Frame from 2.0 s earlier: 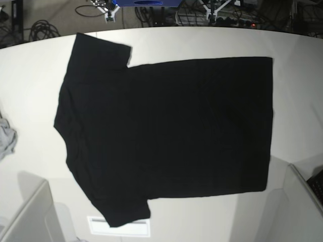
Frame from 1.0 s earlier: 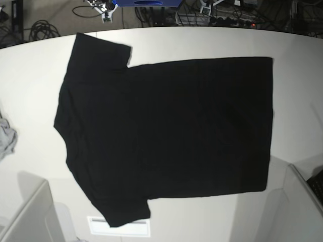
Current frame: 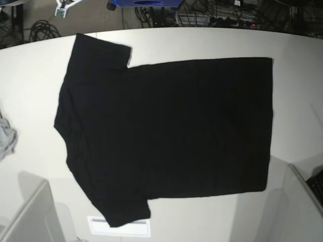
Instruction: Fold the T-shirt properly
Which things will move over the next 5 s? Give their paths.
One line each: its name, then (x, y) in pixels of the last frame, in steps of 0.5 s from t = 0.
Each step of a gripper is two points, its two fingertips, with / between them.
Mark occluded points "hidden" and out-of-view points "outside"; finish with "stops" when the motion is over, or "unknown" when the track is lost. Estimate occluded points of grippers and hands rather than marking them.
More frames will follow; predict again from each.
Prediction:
black T-shirt: (159, 128) (159, 128) (159, 128) (159, 128) (159, 128) (159, 128) (159, 128) (159, 128) (159, 128) (163, 120) (169, 111)
robot's left gripper: outside (266, 17)/(266, 17) (283, 29)/(283, 29) (285, 31)/(285, 31) (293, 32)/(276, 36) (286, 37)/(273, 43) (283, 45)/(271, 50) (281, 58)/(270, 65) (271, 64)/(261, 70) (258, 67)/(258, 67) (277, 49)/(277, 49)
robot's right gripper: (72, 2)/(71, 2) (45, 44)/(45, 44) (72, 71)/(65, 66) (62, 68)/(56, 62) (66, 66)/(60, 61) (72, 68)/(67, 63) (73, 61)/(73, 61) (73, 62)/(73, 62) (73, 62)/(73, 62) (73, 61)/(72, 61) (74, 52)/(74, 52)

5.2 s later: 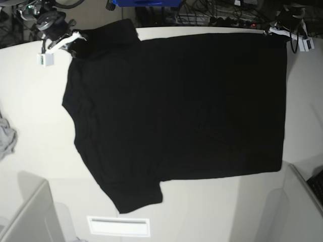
black T-shirt: (172, 109) (173, 114) (175, 122) (177, 129) (177, 132) stops
robot's left gripper: (275, 50)/(275, 50) (279, 59)/(279, 59) (279, 69)/(279, 69) (281, 80)/(281, 80) (286, 90)/(286, 90) (277, 96)/(277, 96) (277, 102)/(277, 103) (279, 113)/(279, 113) (279, 114)/(279, 114) (289, 101)/(279, 116) (286, 79)/(278, 94)
robot's right gripper: (79, 60)/(79, 60) (84, 92)/(84, 92) (88, 113)/(88, 112) (86, 131)/(86, 131) (86, 132)/(86, 132) (85, 136)/(85, 136) (86, 144)/(86, 144) (87, 140)/(86, 140) (87, 136)/(87, 136) (70, 129)/(66, 126) (63, 96)/(58, 91)

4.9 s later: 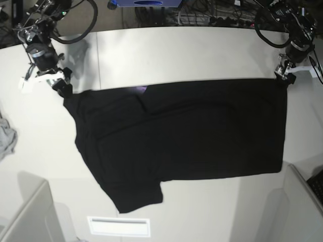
black T-shirt: (176, 134) (176, 134) (176, 134) (176, 128) (173, 112) (169, 96) (168, 91) stops
robot's left gripper: (288, 73)/(280, 88) (280, 86)/(277, 92) (279, 88)/(279, 89) (281, 85)/(280, 86) (282, 61)/(282, 61) (280, 55)/(280, 55) (279, 49)/(279, 50) (281, 48)/(280, 48) (314, 51)/(301, 66) (293, 87)/(293, 87) (296, 82)/(296, 82)
robot's right gripper: (63, 99)/(58, 94) (67, 90)/(64, 84) (70, 102)/(68, 94) (71, 96)/(70, 95) (65, 69)/(65, 68) (57, 55)/(57, 54) (57, 55)/(56, 54) (58, 55)/(57, 52) (40, 79)/(36, 72) (85, 152)/(75, 146) (96, 159)/(84, 155)

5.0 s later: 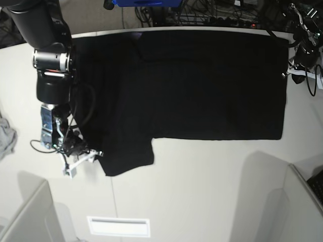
black T-shirt: (169, 89) (169, 89) (169, 89) (169, 89) (169, 89) (169, 89) (169, 90) (170, 92) (170, 90) (170, 79) (170, 71)
robot's left gripper: (296, 82)/(296, 82) (298, 90)/(298, 90) (302, 96)/(302, 96) (296, 129)/(282, 137) (285, 138)/(272, 144) (278, 138)/(277, 138) (275, 147)/(275, 147) (288, 150)/(288, 150) (291, 131)/(291, 132) (287, 101)/(286, 101) (287, 75)/(287, 75)
robot's right gripper: (94, 160)/(83, 155) (94, 156)/(88, 153) (92, 154)/(91, 154) (92, 154)/(92, 154) (91, 157)/(91, 157) (91, 157)/(91, 157) (89, 164)/(88, 164) (87, 165)/(87, 165) (88, 155)/(87, 155) (71, 126)/(71, 126) (70, 98)/(70, 98)

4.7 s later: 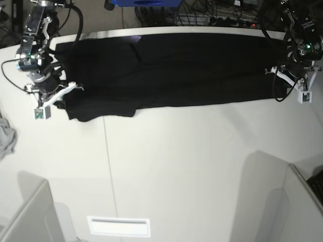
black T-shirt: (169, 73) (171, 70) (172, 68) (173, 66) (172, 66) (172, 66) (170, 73) (169, 82) (169, 85) (169, 85) (166, 85)
robot's left gripper: (285, 87)/(284, 87) (288, 73)/(288, 73) (294, 79)/(293, 79) (293, 75)/(293, 75) (299, 73)/(288, 74) (282, 80)/(282, 80) (272, 74)/(272, 74) (271, 93)/(271, 93) (298, 86)/(289, 89) (286, 87)/(267, 94) (275, 90)/(273, 90)
robot's right gripper: (64, 112)/(64, 112) (76, 86)/(76, 86) (63, 76)/(63, 76) (73, 68)/(73, 68) (70, 62)/(63, 61) (73, 83)/(73, 83) (70, 94)/(70, 94) (67, 108)/(67, 108) (67, 116)/(67, 116) (68, 110)/(68, 110) (68, 111)/(68, 111)

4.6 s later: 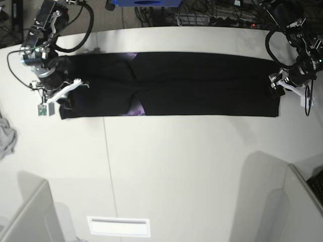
black T-shirt: (169, 85) (166, 85) (162, 85) (159, 85) stops
robot's left gripper: (284, 88)/(266, 94) (281, 90)/(279, 91) (247, 94)/(245, 93) (203, 89)/(201, 88) (195, 91)/(193, 90) (195, 89)/(193, 89) (195, 90)/(193, 89) (168, 87)/(156, 81) (248, 96)/(248, 96) (293, 81)/(293, 81) (274, 79)/(274, 79)
robot's right gripper: (68, 111)/(68, 111) (71, 113)/(71, 113) (72, 111)/(71, 111) (71, 112)/(71, 112) (71, 112)/(71, 112) (71, 112)/(71, 112) (71, 112)/(71, 112) (71, 112)/(71, 112) (79, 108)/(72, 106) (77, 101)/(68, 94) (94, 97)/(84, 91)

